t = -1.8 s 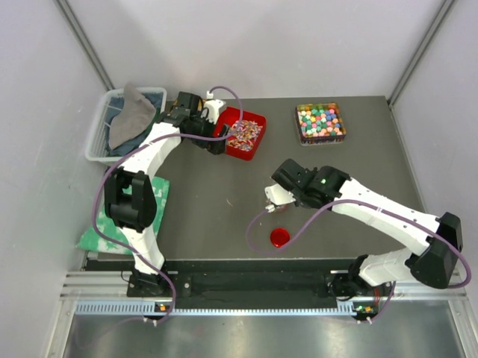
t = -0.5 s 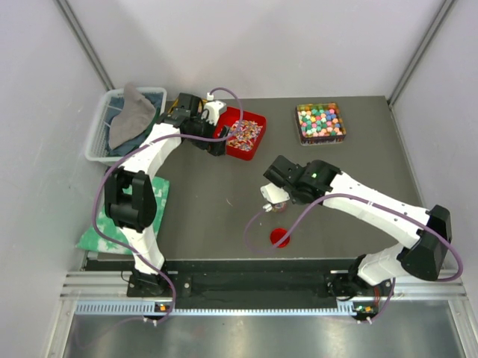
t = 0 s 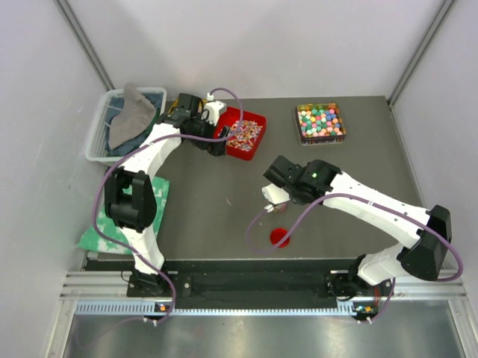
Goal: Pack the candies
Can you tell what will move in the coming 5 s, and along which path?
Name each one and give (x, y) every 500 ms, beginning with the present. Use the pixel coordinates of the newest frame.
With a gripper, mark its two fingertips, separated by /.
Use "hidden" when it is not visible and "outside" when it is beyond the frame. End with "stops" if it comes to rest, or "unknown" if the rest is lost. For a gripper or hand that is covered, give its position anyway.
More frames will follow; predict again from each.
robot's left gripper: (206, 144)/(225, 153) (208, 144)/(226, 154) (243, 113)/(261, 123) (269, 114)/(289, 120) (294, 116)/(314, 125) (292, 111)/(311, 123) (290, 114)/(308, 128) (287, 110)/(304, 124) (287, 108)/(302, 123) (276, 107)/(291, 122) (254, 87)/(274, 102)
robot's right gripper: (317, 171)/(316, 169) (316, 164)/(316, 163) (354, 147)/(354, 146) (371, 152)/(372, 151) (380, 149)/(381, 148) (384, 152)/(386, 151) (384, 153)/(386, 152) (383, 154)/(385, 153) (384, 154)/(386, 153) (384, 153)/(385, 152) (359, 124)/(360, 123)

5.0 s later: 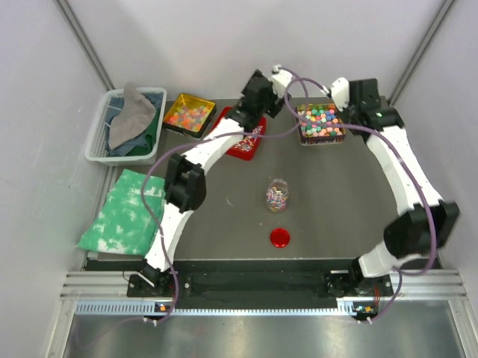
red tray of swirl candies: (238, 133) (238, 133) (238, 133) (237, 133) (234, 134) (235, 134) (236, 133) (240, 126) (247, 116) stops
tin of pastel star candies: (320, 124) (318, 125) (316, 126) (307, 129) (292, 136) (288, 138) stops
clear plastic scoop: hidden hidden hidden hidden hidden hidden (309, 99) (318, 95) (314, 104) (315, 107) (317, 109)
robot's left gripper: (254, 87)/(273, 101) (176, 98)/(200, 106) (176, 108)/(200, 117) (177, 109)/(201, 118) (183, 113)/(206, 122) (203, 151)/(217, 166) (220, 169)/(231, 185) (225, 147)/(238, 162) (225, 130)/(241, 143) (229, 128)/(245, 142) (226, 137)/(243, 149)
robot's right gripper: (359, 123)/(360, 123) (324, 104)/(325, 104) (313, 118)/(314, 118) (301, 141)/(302, 141) (282, 148)/(283, 147) (309, 130)/(310, 130) (319, 118)/(320, 118) (329, 118)/(331, 117) (326, 126)/(327, 126) (324, 130)/(325, 129) (324, 135)/(325, 135)

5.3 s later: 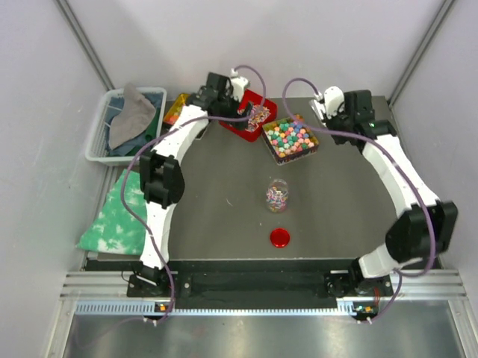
clear plastic scoop: (318, 110) (286, 127) (274, 123) (264, 119) (260, 116) (258, 117) (261, 118) (274, 112) (310, 104) (330, 101) (330, 100)
robot's left gripper: (227, 117)/(246, 127) (246, 120)/(258, 122) (262, 126)/(267, 121) (268, 124)/(271, 121) (270, 124)/(270, 124) (270, 123)/(271, 123) (271, 124)/(271, 123) (272, 114)/(275, 114) (255, 113)/(272, 115) (260, 135)/(281, 140) (256, 142)/(276, 146)
robot's right gripper: (333, 134)/(334, 133) (320, 143)/(321, 142) (311, 138)/(311, 137) (298, 134)/(299, 133) (295, 132)/(295, 130) (292, 132)/(297, 124) (292, 133)/(293, 132) (302, 126)/(302, 125) (343, 113)/(344, 112) (354, 118)/(355, 117) (354, 117)/(355, 117)

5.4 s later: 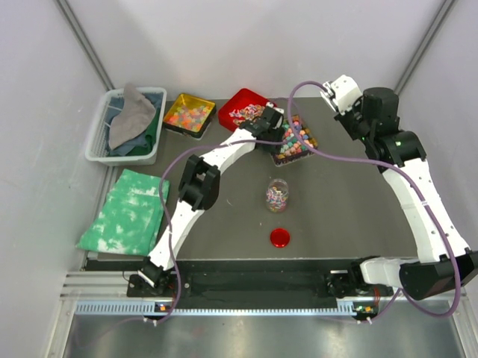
tin of pastel star candies: (290, 140) (282, 151) (267, 159) (252, 160) (235, 158) (234, 158) (234, 158) (232, 158) (230, 157) stops
clear plastic scoop: (329, 100) (326, 101) (311, 104) (289, 114) (276, 115) (274, 116) (272, 118) stops
robot's left gripper: (264, 150)/(276, 152) (250, 159)/(261, 162) (234, 163)/(241, 165) (227, 167)/(229, 167) (200, 162)/(214, 164) (205, 142)/(218, 144) (207, 149)/(217, 151) (207, 149)/(215, 150) (204, 149)/(217, 152) (199, 146)/(212, 148) (200, 145)/(212, 146)
robot's right gripper: (352, 118)/(353, 117) (348, 120)/(349, 119) (334, 121)/(335, 120) (315, 128)/(315, 127) (303, 126)/(304, 125) (300, 128)/(301, 127) stops

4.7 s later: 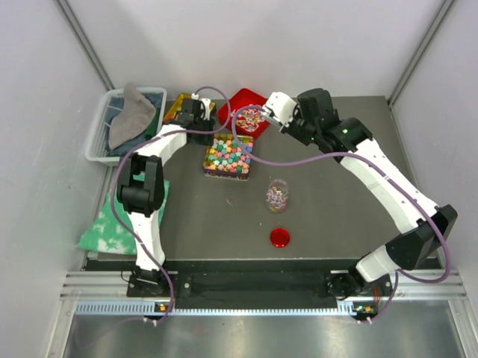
tin of pastel star candies: (229, 157) (229, 157) (227, 157) (227, 157) (229, 158) (231, 159) (233, 162) (230, 164) (227, 166) stops
robot's left gripper: (200, 142)/(213, 143) (198, 146)/(210, 148) (199, 150)/(207, 151) (208, 150)/(208, 150) (209, 130)/(209, 130) (217, 131)/(217, 131) (228, 138)/(228, 138) (224, 140)/(224, 140) (223, 144)/(223, 144) stops
robot's right gripper: (298, 128)/(299, 127) (298, 128)/(298, 127) (296, 129)/(296, 128) (297, 130)/(297, 129) (287, 138)/(287, 137) (276, 141)/(276, 140) (266, 139)/(266, 139) (264, 136)/(264, 136) (264, 153)/(263, 152) (252, 159)/(252, 158) (254, 169)/(254, 168)

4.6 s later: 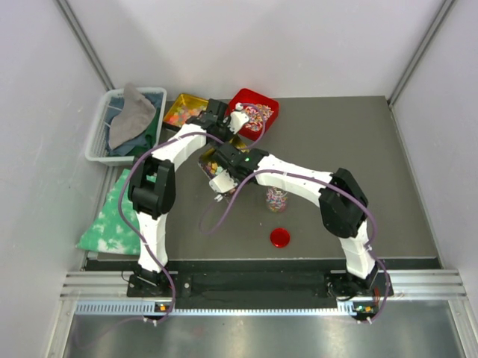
clear plastic scoop: hidden hidden hidden hidden hidden (223, 169) (223, 168) (223, 167) (224, 164) (232, 144) (259, 150)
robot's left gripper: (222, 146)/(222, 146) (221, 146)/(221, 146) (220, 147)/(220, 147) (219, 146)/(219, 146) (220, 147)/(220, 147) (219, 147)/(219, 147) (217, 148)/(217, 148) (215, 147)/(218, 149) (205, 140)/(224, 146) (195, 134)/(214, 136) (199, 138)/(217, 140)
robot's right gripper: (252, 163)/(251, 162) (253, 171)/(252, 170) (249, 176)/(249, 175) (248, 176)/(248, 176) (248, 174)/(248, 173) (259, 168)/(259, 167) (260, 169)/(261, 168) (260, 169)/(261, 168) (260, 167)/(260, 166) (263, 156)/(263, 155) (285, 161)/(286, 160)

